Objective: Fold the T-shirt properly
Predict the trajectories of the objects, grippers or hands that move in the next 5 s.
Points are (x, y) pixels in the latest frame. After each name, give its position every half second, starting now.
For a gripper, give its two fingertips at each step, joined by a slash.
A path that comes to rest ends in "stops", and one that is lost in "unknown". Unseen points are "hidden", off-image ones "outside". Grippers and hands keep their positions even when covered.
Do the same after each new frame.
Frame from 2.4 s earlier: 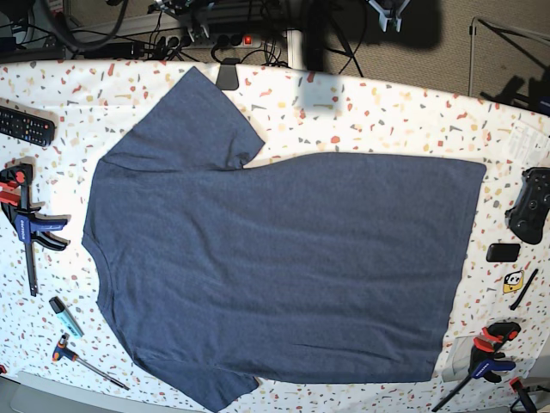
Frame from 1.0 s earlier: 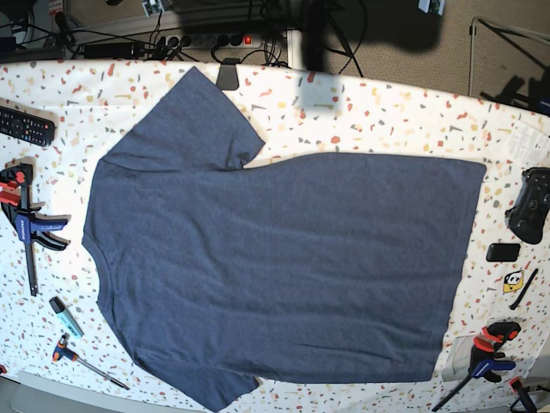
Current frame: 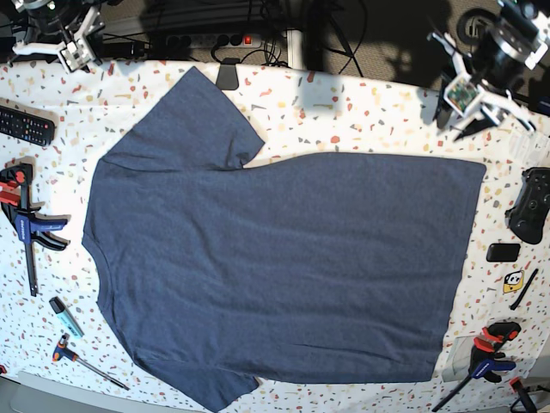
robot's left gripper: (454, 133)/(439, 118) (464, 166)/(455, 150) (470, 174)/(463, 158) (470, 178)/(463, 163) (467, 181)/(464, 164) (459, 171)/(457, 155) (472, 174)/(471, 158) (474, 160)/(474, 158) (466, 160)/(465, 158) stops
robot's right gripper: (113, 62)/(103, 69) (109, 63)/(99, 70) (103, 71)/(93, 77) (103, 71)/(93, 77) (103, 71)/(93, 78) (102, 68)/(91, 74) (102, 68)/(91, 74) (100, 68)/(90, 75) (94, 99)/(70, 123) (147, 93)/(134, 119) (162, 112)/(152, 137)

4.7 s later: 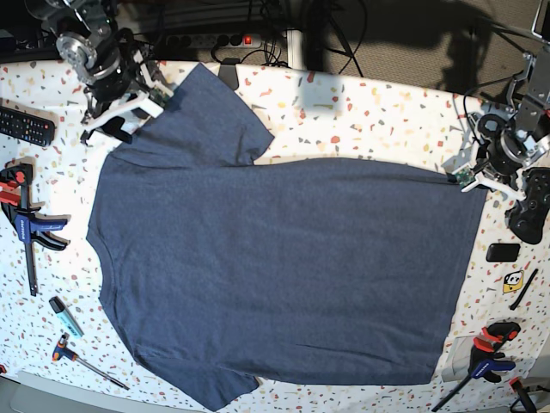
dark blue T-shirt: (265, 254) (264, 255) (262, 249) (256, 229) (256, 205) (271, 195) (265, 221) (266, 234) (268, 242) stops
robot's left gripper: (465, 160)/(465, 158) (465, 160)/(465, 158) (458, 160)/(457, 159) (451, 140)/(450, 139) (472, 114)/(471, 114) (499, 115)/(498, 115) (497, 160)/(496, 159) (498, 185)/(497, 184) (498, 188)/(497, 187) (491, 205)/(490, 205) (487, 222)/(486, 221)
robot's right gripper: (153, 101)/(141, 126) (167, 115)/(158, 140) (168, 128)/(167, 129) (128, 117)/(127, 118) (129, 81)/(128, 82) (136, 73)/(135, 74) (138, 133)/(137, 134) (136, 169)/(135, 169) (148, 189)/(148, 190) (146, 188)/(145, 189) (150, 185)/(149, 186)

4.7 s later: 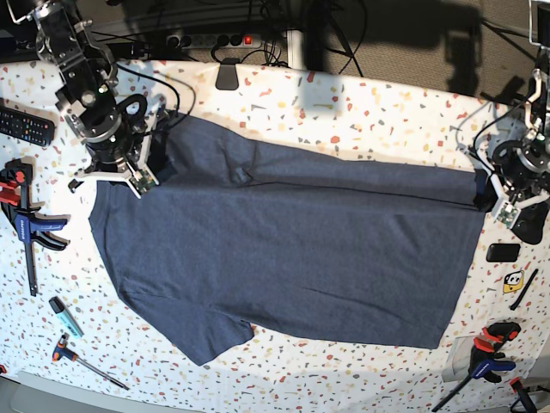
dark blue T-shirt: (269, 245) (269, 245) (269, 245) (269, 245) (269, 240) (271, 214) (272, 191) (272, 185) stops
robot's left gripper: (485, 207)/(484, 206) (497, 224)/(480, 215) (514, 231)/(495, 226) (472, 223)/(472, 223) (453, 193)/(452, 193) (453, 145)/(452, 145) (473, 123)/(472, 123) (487, 169)/(486, 169) (519, 259)/(507, 257) (461, 277)/(449, 276) (466, 275)/(454, 275)
robot's right gripper: (150, 186)/(149, 187) (150, 176)/(136, 188) (138, 190)/(118, 200) (152, 177)/(152, 177) (144, 148)/(144, 149) (145, 111)/(145, 111) (125, 92)/(124, 92) (122, 118)/(121, 118) (139, 167)/(125, 172) (140, 157)/(126, 162) (140, 154)/(125, 159)

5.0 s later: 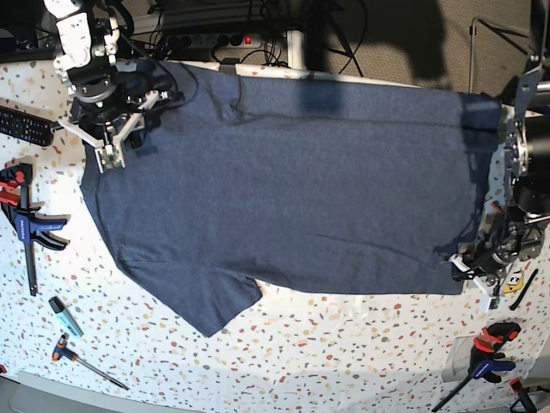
dark blue T-shirt: (272, 185) (272, 185) (275, 185) (277, 186) (277, 186) (277, 186) (277, 186) (277, 186) (277, 187) (278, 188) (275, 205)
robot's left gripper: (466, 275)/(454, 275) (455, 265)/(445, 264) (475, 271)/(461, 271) (453, 264)/(450, 264) (452, 263)/(450, 263) (450, 262)/(449, 262) (451, 261)/(449, 261) (451, 260)/(449, 260) (451, 260)/(449, 260) (448, 265)/(447, 265) (451, 291)/(449, 291)
robot's right gripper: (140, 154)/(125, 159) (140, 154)/(125, 158) (139, 154)/(125, 158) (139, 153)/(125, 158) (140, 190)/(126, 194) (137, 260)/(113, 264) (124, 294)/(103, 293) (142, 275)/(124, 277) (139, 268)/(134, 268) (137, 285)/(136, 286) (136, 302)/(135, 302)

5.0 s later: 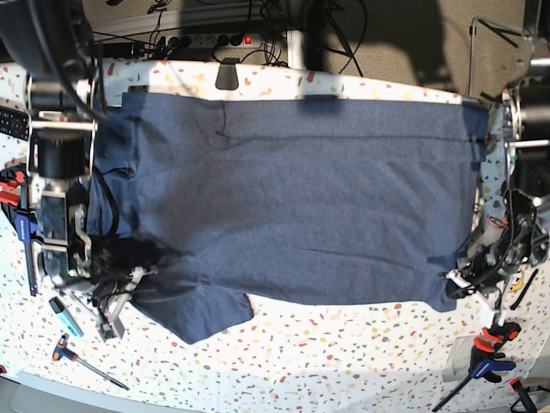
dark blue T-shirt: (275, 205) (275, 186) (269, 170) (265, 157) stops
robot's left gripper: (451, 291)/(449, 291) (460, 265)/(459, 265) (475, 239)/(474, 239) (472, 201)/(471, 201) (475, 183)/(474, 183) (488, 194)/(466, 191) stops
robot's right gripper: (136, 302)/(135, 302) (101, 273)/(99, 274) (84, 224)/(82, 224) (84, 205)/(83, 206) (89, 193)/(88, 193) (107, 246)/(81, 250) (158, 260)/(134, 266) (166, 246)/(144, 251) (150, 254)/(149, 254) (178, 250)/(177, 251) (223, 175)/(222, 177)

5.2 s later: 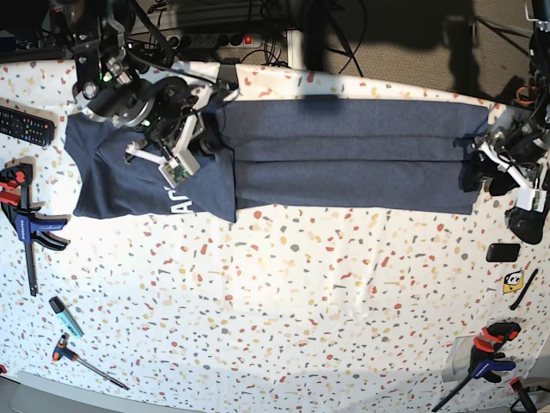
dark blue T-shirt: (268, 157) (268, 157) (268, 157) (268, 157) (268, 157) (274, 158) (292, 161) (266, 159) (256, 158) stops
robot's left gripper: (487, 191)/(465, 187) (487, 191)/(465, 187) (492, 183)/(469, 178) (482, 164)/(463, 162) (461, 165)/(447, 165) (460, 168)/(458, 168) (489, 188)/(487, 188) (396, 192)/(394, 192) (323, 179)/(321, 178) (286, 188)/(265, 178) (359, 227)/(336, 219)
robot's right gripper: (229, 153)/(228, 154) (231, 134)/(230, 135) (241, 131)/(220, 151) (240, 131)/(219, 151) (240, 131)/(219, 151) (239, 130)/(218, 150) (243, 141)/(221, 163) (242, 150)/(220, 172) (242, 150)/(220, 172) (242, 151)/(220, 173) (189, 177)/(164, 192)

